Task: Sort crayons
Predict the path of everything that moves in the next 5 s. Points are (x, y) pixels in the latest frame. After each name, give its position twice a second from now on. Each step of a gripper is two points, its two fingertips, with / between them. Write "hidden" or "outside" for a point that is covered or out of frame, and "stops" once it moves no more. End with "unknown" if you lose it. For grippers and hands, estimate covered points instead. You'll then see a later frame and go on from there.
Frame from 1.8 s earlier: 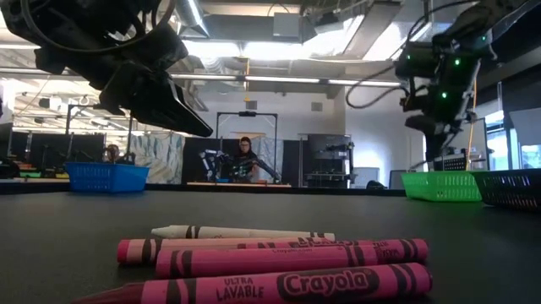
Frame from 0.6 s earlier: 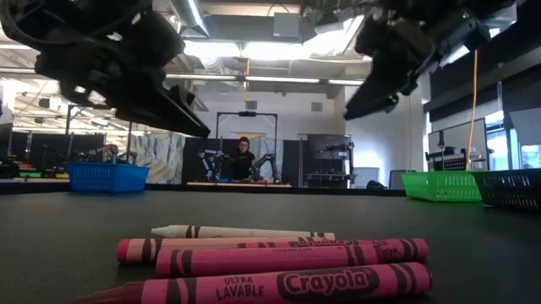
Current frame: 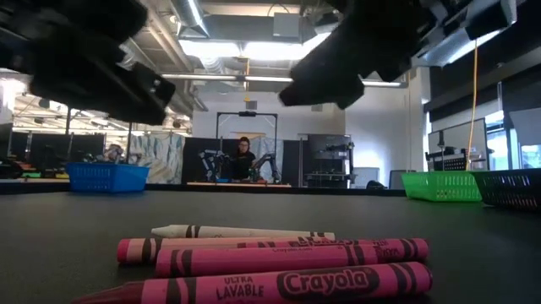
white crayon: (243, 234) (243, 234) (243, 234) (246, 230) (267, 209) (320, 123) (367, 94) (405, 142) (432, 161) hidden hidden
left gripper: (157, 123)/(172, 89) (44, 118)/(118, 78) (21, 133)/(111, 82) (30, 132)/(112, 81) (71, 128)/(120, 78) (105, 128)/(131, 78) (128, 127)/(137, 79) (136, 124)/(140, 73) (155, 116)/(149, 71) stops
right gripper: (284, 103)/(292, 74) (221, 152)/(207, 123) (213, 236)/(201, 223) (233, 235)/(226, 225) (262, 217)/(253, 203) (314, 127)/(308, 118) (361, 96)/(358, 90) (399, 144)/(396, 139) (425, 162)/(429, 160) (413, 159)/(401, 156) (357, 113)/(357, 96)

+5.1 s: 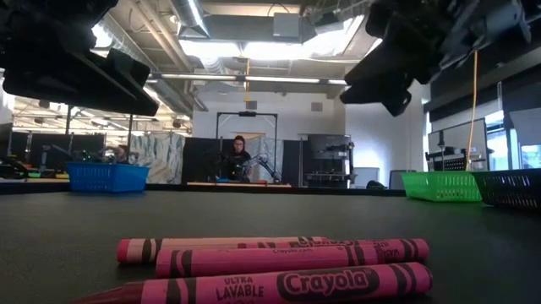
salmon pink crayon: (235, 249) (235, 249) (235, 249) (235, 249) (235, 249) (235, 249) (232, 241) (233, 235) (280, 188) (343, 126) (411, 107)
magenta crayon: (270, 260) (270, 260) (270, 260) (270, 260) (270, 260) (271, 261) (277, 278) stops
magenta crayon: (258, 288) (258, 288) (258, 288) (258, 288) (258, 288) (258, 288) (266, 292) stops
right gripper: (342, 101)/(346, 79) (333, 106)/(342, 73) (338, 119)/(348, 69) (344, 158)/(354, 85) (260, 167)/(303, 100) (263, 239)/(244, 219) (270, 245)/(256, 227) (273, 243)/(262, 227) (313, 194)/(303, 180) (368, 128)/(360, 119) (429, 106)/(422, 100)

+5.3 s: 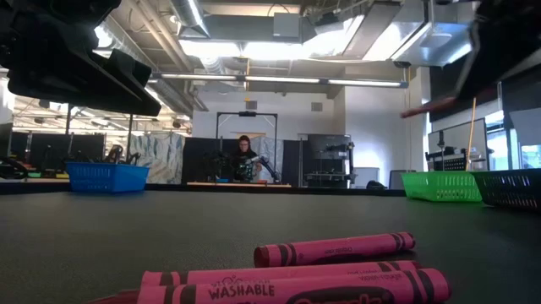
salmon pink crayon: (448, 102) (500, 147) (519, 152) (534, 156) hidden hidden hidden hidden hidden hidden hidden
left gripper: (157, 116)/(150, 71) (158, 116)/(151, 72) (159, 115)/(152, 71) (159, 115)/(152, 71) (153, 121)/(149, 74) (142, 136)/(143, 83) outside outside outside outside outside
right gripper: (463, 101)/(456, 95) (521, 145)/(515, 140) outside outside outside (397, 55)/(391, 40) (351, 78)/(344, 65) (333, 86)/(325, 74) stops

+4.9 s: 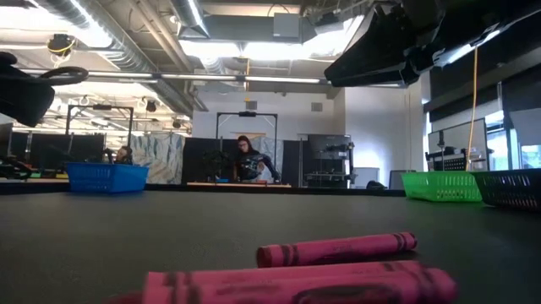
salmon pink crayon: hidden hidden hidden hidden hidden (79, 77) (161, 58) (172, 48) (181, 47) hidden hidden
salmon pink crayon: hidden hidden hidden (516, 211) (505, 209) stops
magenta crayon: (284, 281) (288, 284) (292, 287) stops
magenta crayon: (276, 296) (285, 297) (293, 299) (300, 300) stops
left gripper: outside outside outside outside outside (94, 58)/(108, 47) (169, 29)/(172, 22) (178, 22)/(180, 12) (172, 31)/(166, 19) (127, 91)/(124, 59) (107, 119)/(112, 73)
right gripper: (333, 86)/(325, 73) (333, 86)/(325, 73) (333, 86)/(325, 73) (333, 86)/(325, 73) (327, 89)/(318, 73) (309, 92)/(299, 74) (238, 74)/(242, 73) (160, 47)/(180, 64) (164, 50)/(175, 59) (235, 44)/(243, 50) (365, 71)/(372, 71)

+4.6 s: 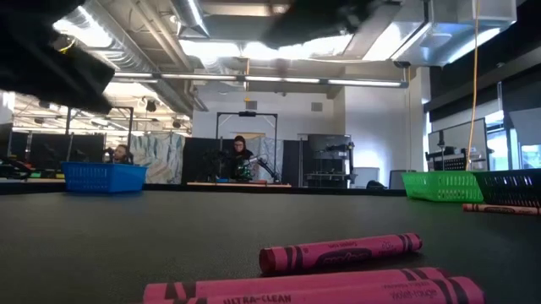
salmon pink crayon: hidden hidden (490, 109) (522, 144) (533, 163) hidden hidden hidden hidden hidden hidden
salmon pink crayon: (505, 209) (505, 209) (505, 209) (505, 209) (505, 209) (505, 209) (505, 209) (505, 209) (495, 191) (483, 168) (472, 145)
left gripper: (108, 113)/(113, 72) (106, 121)/(111, 73) (106, 125)/(110, 74) (108, 124)/(111, 74) stops
right gripper: (262, 40)/(270, 46) (390, 79)/(397, 77) (484, 118)/(490, 112) (517, 149)/(524, 145) (507, 155)/(513, 152) (464, 146)/(470, 144) (475, 178)/(480, 175) (487, 205)/(491, 200) (479, 192)/(482, 187) (465, 170)/(469, 165) (451, 148)/(456, 144)

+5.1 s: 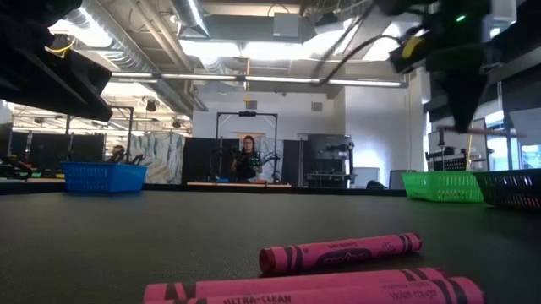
salmon pink crayon: (480, 132) (519, 137) (531, 168) hidden hidden hidden hidden hidden hidden hidden hidden
magenta crayon: (341, 252) (341, 252) (341, 252) (341, 252) (341, 252) (339, 251) (335, 248) (331, 246) (308, 222) (254, 167) (222, 134)
magenta crayon: (294, 291) (294, 291) (294, 291) (294, 291) (294, 291) (292, 290) (288, 290) (284, 289) stops
magenta crayon: (301, 301) (301, 301) (301, 301) (301, 301) (301, 301) (299, 301) (294, 300) (289, 300) stops
left gripper: (108, 121)/(111, 73) (108, 121)/(111, 73) (108, 121)/(111, 73) (109, 120)/(111, 73) (109, 120)/(111, 73) (110, 120)/(111, 74) (111, 120)/(111, 74) (112, 121)/(111, 74) (120, 120)/(115, 75) (140, 120)/(127, 75) (152, 119)/(134, 76)
right gripper: (460, 133)/(465, 128) (506, 139)/(511, 134) (520, 170)/(526, 166) (451, 138)/(455, 127) (381, 107)/(384, 87) (339, 110)/(338, 86) (337, 166)/(328, 143) (334, 222)/(318, 200) (311, 233)/(293, 213) (255, 175)/(244, 161) (221, 141)/(215, 130)

